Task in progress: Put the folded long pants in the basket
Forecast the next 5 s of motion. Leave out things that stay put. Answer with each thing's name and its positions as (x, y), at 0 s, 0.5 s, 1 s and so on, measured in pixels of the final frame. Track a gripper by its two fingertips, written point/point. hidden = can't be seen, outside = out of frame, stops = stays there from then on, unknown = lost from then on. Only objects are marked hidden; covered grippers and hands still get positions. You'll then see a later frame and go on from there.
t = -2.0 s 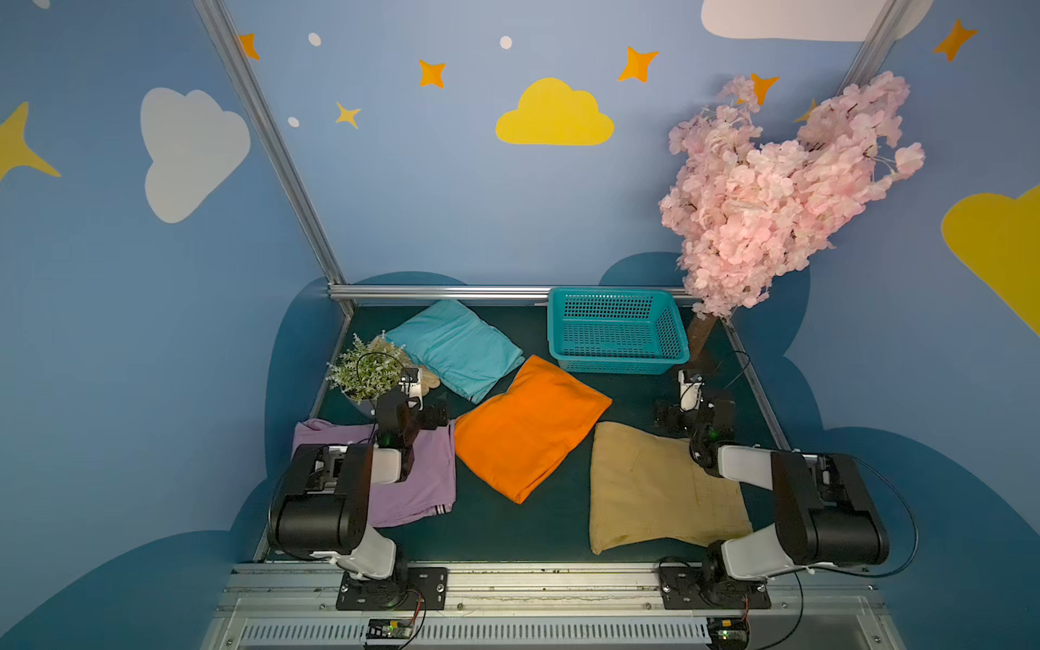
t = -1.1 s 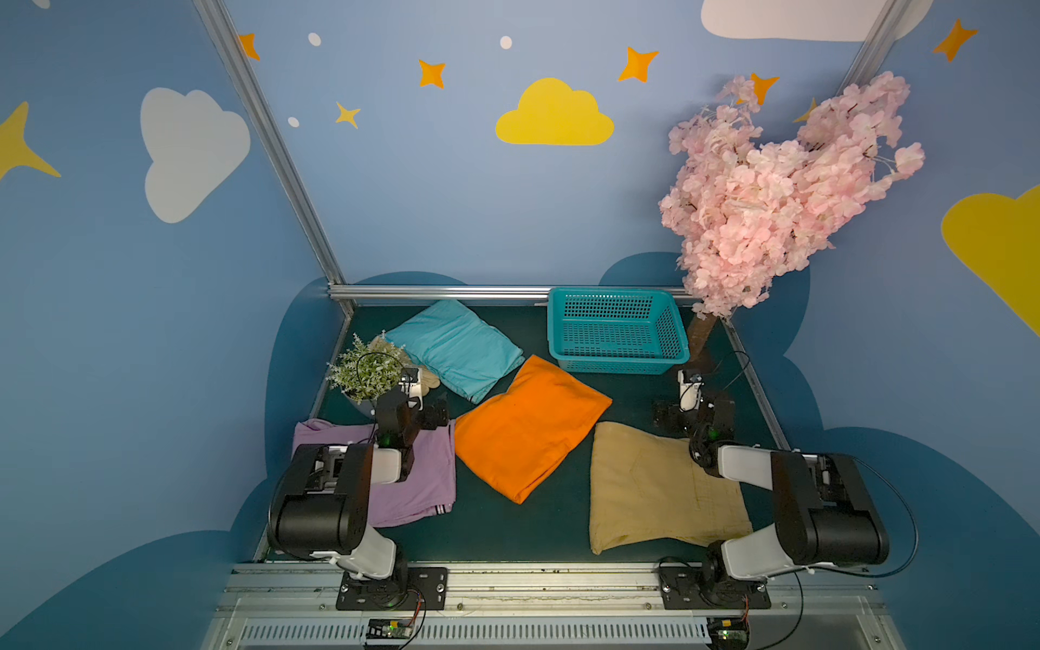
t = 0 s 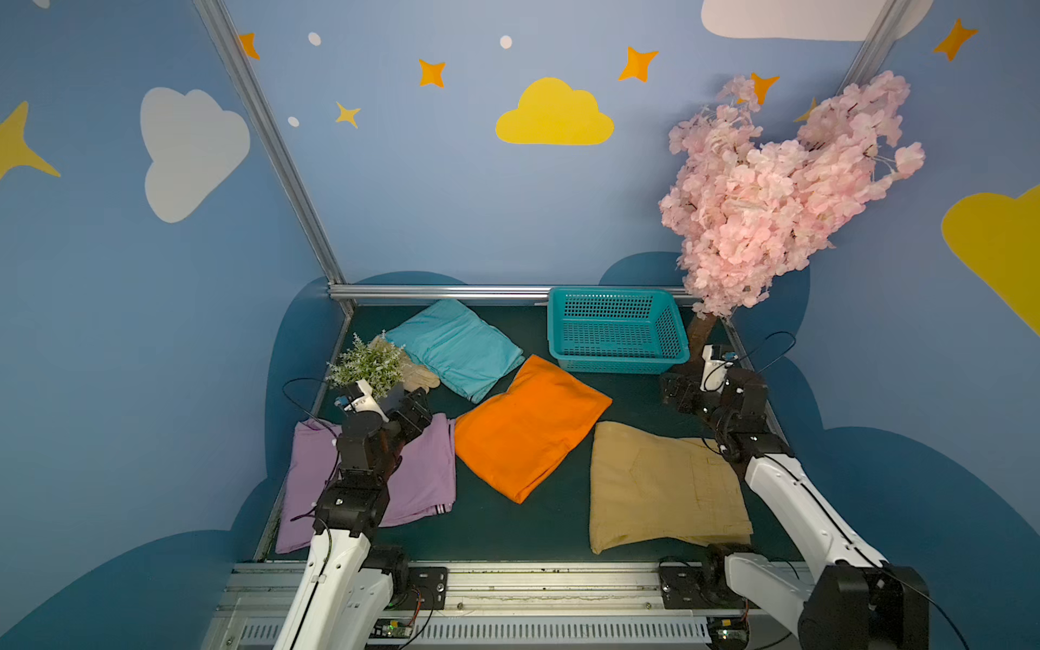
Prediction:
orange folded pants: (530, 426) (530, 426) (530, 426) (530, 426) (537, 417) (496, 440) (470, 455) (463, 460) stops
teal plastic basket: (616, 328) (616, 328) (616, 328) (616, 328) (616, 328) (616, 328) (616, 328) (610, 336) (595, 356) (581, 376) (572, 388)
left gripper: (408, 400)/(429, 419) (461, 448)/(480, 465) (479, 449)/(497, 467) (482, 460)/(488, 467) (490, 433)/(493, 440) (445, 447)/(450, 453) (420, 454)/(425, 461) (414, 455)/(419, 461) stops
right gripper: (663, 400)/(668, 379) (609, 407)/(620, 389) (594, 404)/(608, 389) (593, 404)/(600, 397) (595, 406)/(600, 401) (589, 396)/(597, 383) (568, 369)/(575, 353) (549, 354)/(554, 338) (548, 375)/(555, 358) (547, 395)/(555, 378) (543, 428)/(549, 410)

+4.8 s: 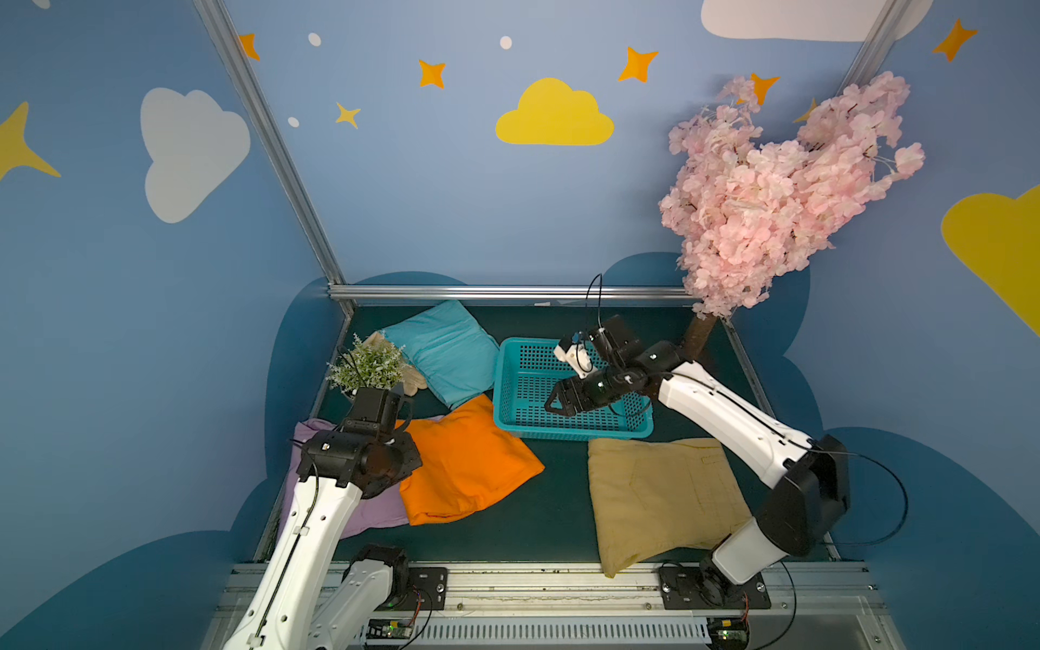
orange folded pants: (463, 460) (447, 462) (432, 463) (428, 463) (427, 463) (427, 463) (427, 463) (426, 463) (422, 464) stops
left gripper: (414, 455)/(419, 461) (399, 446)/(403, 452) (385, 438)/(388, 445) (382, 437)/(385, 444) stops
right gripper: (546, 408)/(556, 390) (539, 459)/(539, 440) (527, 498)/(521, 477) (502, 485)/(500, 463) (495, 478)/(497, 462) (514, 454)/(517, 438) (528, 447)/(529, 426) (516, 471)/(517, 451) (502, 472)/(510, 456) (487, 473)/(503, 460) (478, 481)/(485, 474)

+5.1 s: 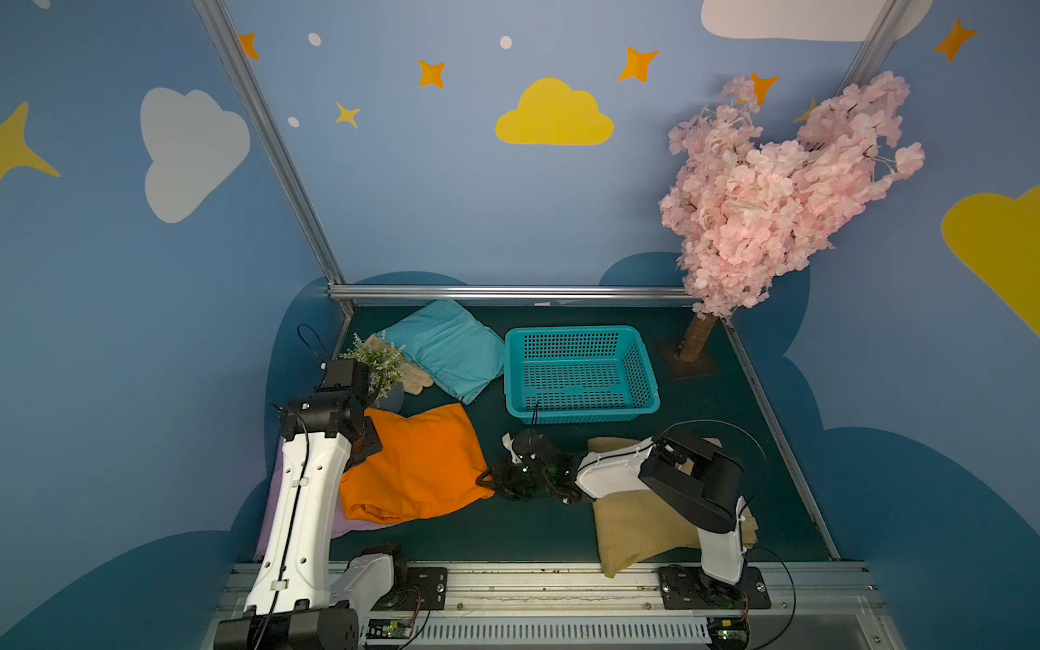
orange folded pants: (414, 466) (419, 468) (430, 455) (467, 408) (547, 358) (576, 368) (580, 378) stops
left gripper: (374, 437)/(377, 444) (377, 439)/(380, 445) (380, 423)/(384, 430) (404, 377)/(407, 383) (481, 333)/(483, 338) (515, 349)/(516, 354) (523, 362)/(525, 367) (526, 365)/(527, 370) (526, 352)/(532, 366) (511, 355)/(523, 376) (498, 380)/(513, 400)
right gripper: (476, 483)/(481, 478) (484, 484)/(488, 479) (499, 462)/(502, 457) (540, 421)/(544, 416) (607, 355)/(611, 350) (629, 358)/(633, 355) (631, 372)/(634, 368) (633, 373)/(636, 368) (633, 378)/(642, 365) (643, 390)/(656, 375) (630, 420)/(640, 407)

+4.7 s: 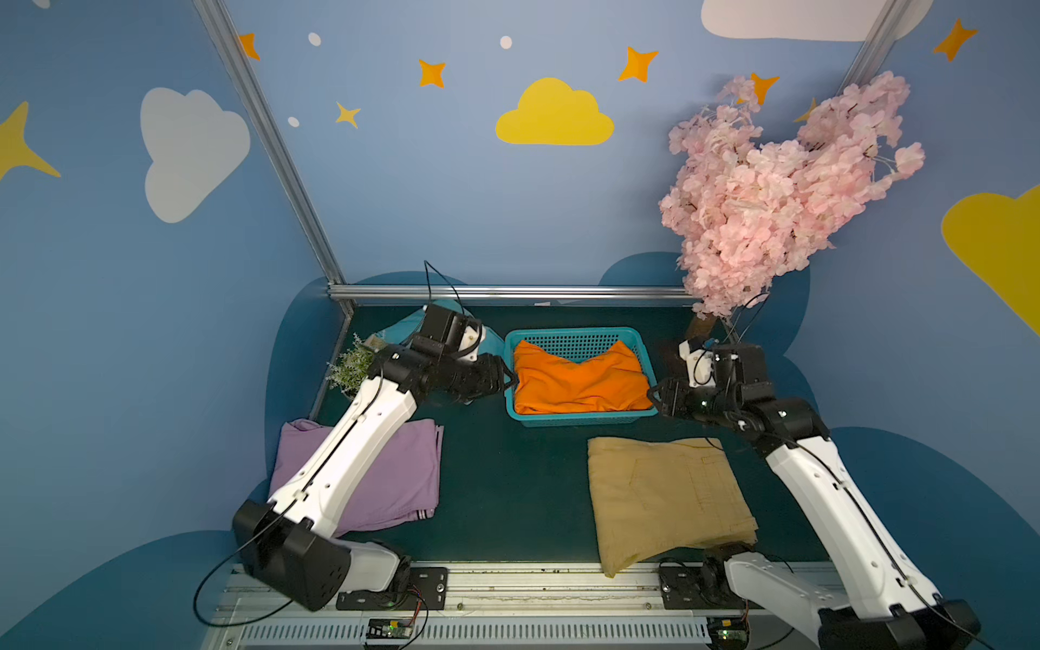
khaki folded pants: (666, 497) (657, 497) (648, 496) (603, 489) (549, 481) (549, 481) (549, 481) (549, 481) (549, 481) (543, 479) (536, 455)
left gripper: (501, 362)/(515, 383) (497, 392)/(511, 412) (493, 421)/(508, 440) (484, 444)/(499, 461) (480, 445)/(495, 463) (489, 450)/(505, 470) (487, 450)/(502, 470) (486, 457)/(498, 472) (487, 468)/(493, 477) (481, 470)/(484, 475) (474, 442)/(478, 447)
right gripper: (650, 396)/(663, 382) (617, 435)/(624, 423) (585, 474)/(585, 464) (536, 488)/(533, 480) (521, 473)/(520, 463) (603, 465)/(614, 446) (611, 470)/(626, 453) (609, 471)/(622, 457) (611, 472)/(618, 464) (607, 467)/(610, 462) (600, 437)/(603, 432)

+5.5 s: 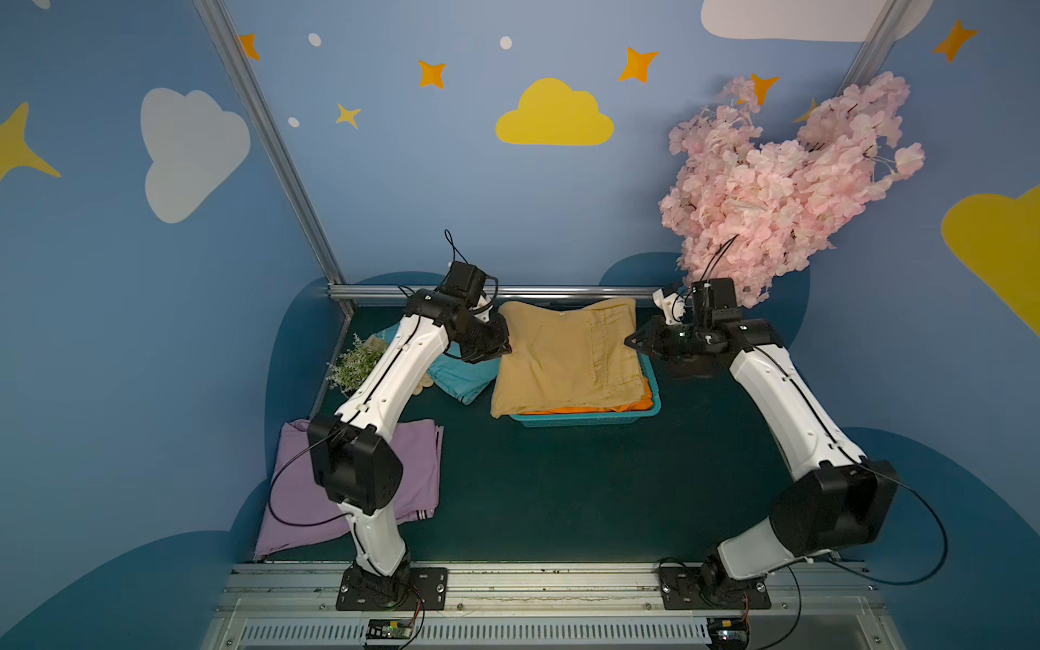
orange folded pants: (580, 380) (580, 380) (580, 380) (580, 380) (580, 380) (580, 380) (580, 380) (580, 380) (580, 380) (584, 380) (607, 378)
khaki folded pants: (569, 357) (572, 362) (576, 366) (579, 369) (579, 369) (579, 369) (579, 369) (579, 369) (579, 369) (583, 368) (606, 365)
teal plastic basket: (580, 375) (580, 375) (580, 375) (580, 375) (580, 375) (580, 375) (580, 375) (580, 375) (580, 375) (584, 375) (606, 371)
left gripper: (507, 344)/(510, 349) (515, 349)/(518, 354) (522, 354)/(525, 359) (526, 354)/(529, 361) (513, 337)/(520, 354) (470, 366)/(479, 387) (428, 401)/(439, 424) (422, 415)/(433, 437) (418, 426)/(428, 448) (423, 422)/(433, 445) (443, 406)/(453, 425)
right gripper: (626, 343)/(629, 338) (628, 350)/(631, 346) (630, 358)/(633, 353) (631, 365)/(636, 358) (627, 372)/(637, 354) (575, 383)/(587, 362) (521, 389)/(531, 368) (500, 378)/(507, 357) (481, 371)/(485, 350) (479, 381)/(480, 359) (500, 378)/(500, 357)

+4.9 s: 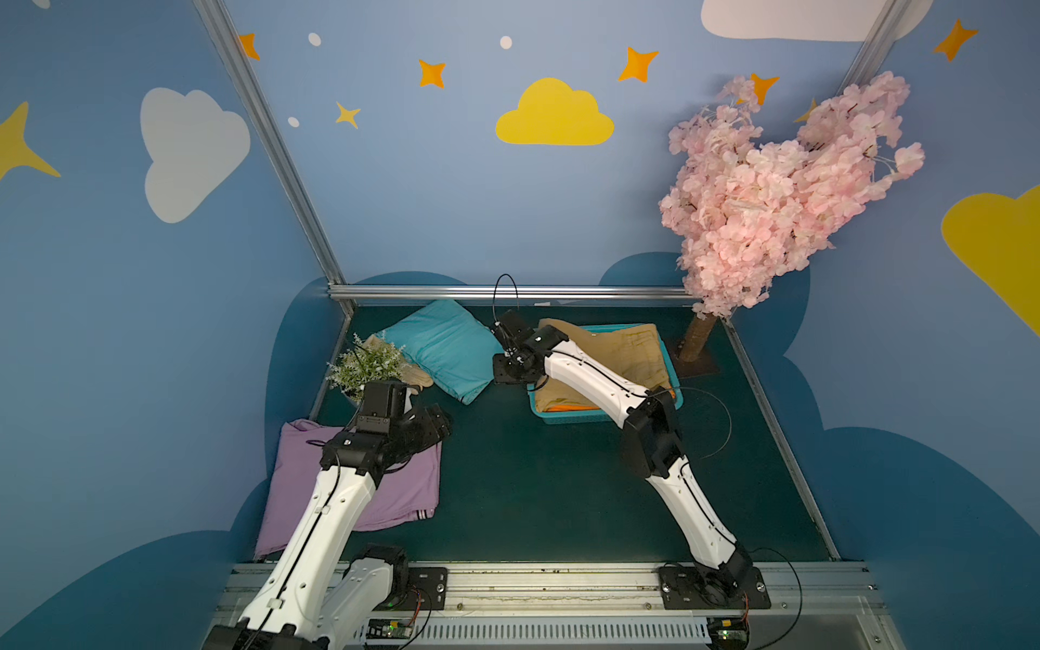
orange folded pants: (601, 379) (629, 374) stops
khaki folded pants: (601, 366) (626, 362) stops
turquoise folded pants: (447, 348) (447, 348) (447, 348) (447, 348) (461, 363) (475, 379) (492, 401) (522, 445) (551, 469) (562, 473) (562, 473)
teal plastic basket: (601, 372) (627, 369) stops
beige glove: (400, 366) (400, 366) (400, 366) (400, 366) (408, 371) (416, 376) (426, 381) (441, 383) stops
left gripper: (440, 409)/(450, 429) (455, 392)/(465, 411) (432, 413)/(442, 435) (432, 416)/(442, 439) (432, 417)/(442, 439) (432, 417)/(442, 440) (436, 414)/(446, 436) (458, 394)/(466, 416) (481, 410)/(490, 433) (495, 424)/(505, 445) (499, 433)/(506, 444)
right gripper: (496, 379)/(496, 357) (518, 375)/(518, 353) (474, 388)/(486, 367) (474, 377)/(479, 372) (489, 398)/(493, 392) (503, 419)/(507, 413) (526, 443)/(529, 437) (580, 481)/(582, 474) (620, 495)/(621, 488) (632, 494)/(634, 487) (632, 494)/(634, 487)

